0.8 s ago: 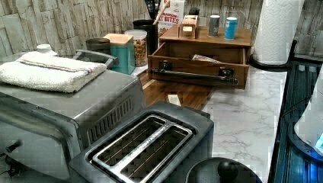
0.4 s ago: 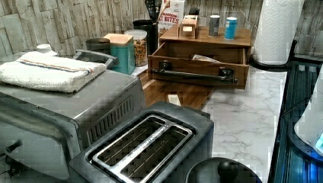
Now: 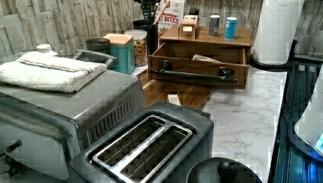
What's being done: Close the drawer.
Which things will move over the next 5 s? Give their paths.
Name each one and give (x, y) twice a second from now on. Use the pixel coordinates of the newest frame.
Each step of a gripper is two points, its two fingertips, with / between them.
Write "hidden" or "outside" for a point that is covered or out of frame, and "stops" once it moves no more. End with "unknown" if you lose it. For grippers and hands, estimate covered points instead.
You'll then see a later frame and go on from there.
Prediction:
wooden drawer with metal handle: (200, 64) (200, 64) (200, 64) (200, 64) (200, 64) (200, 64) (200, 64) (201, 63) (201, 62) (203, 57) (205, 52)
black robot gripper: (149, 28)/(151, 26) (151, 37)/(153, 35) (155, 46)/(156, 45) (161, 58)/(162, 55) (167, 70)/(169, 67) (173, 80)/(175, 78) (183, 91)/(184, 88) (190, 89)/(191, 86) (194, 86)/(195, 83) (196, 80)/(197, 77) (196, 71)/(197, 68)

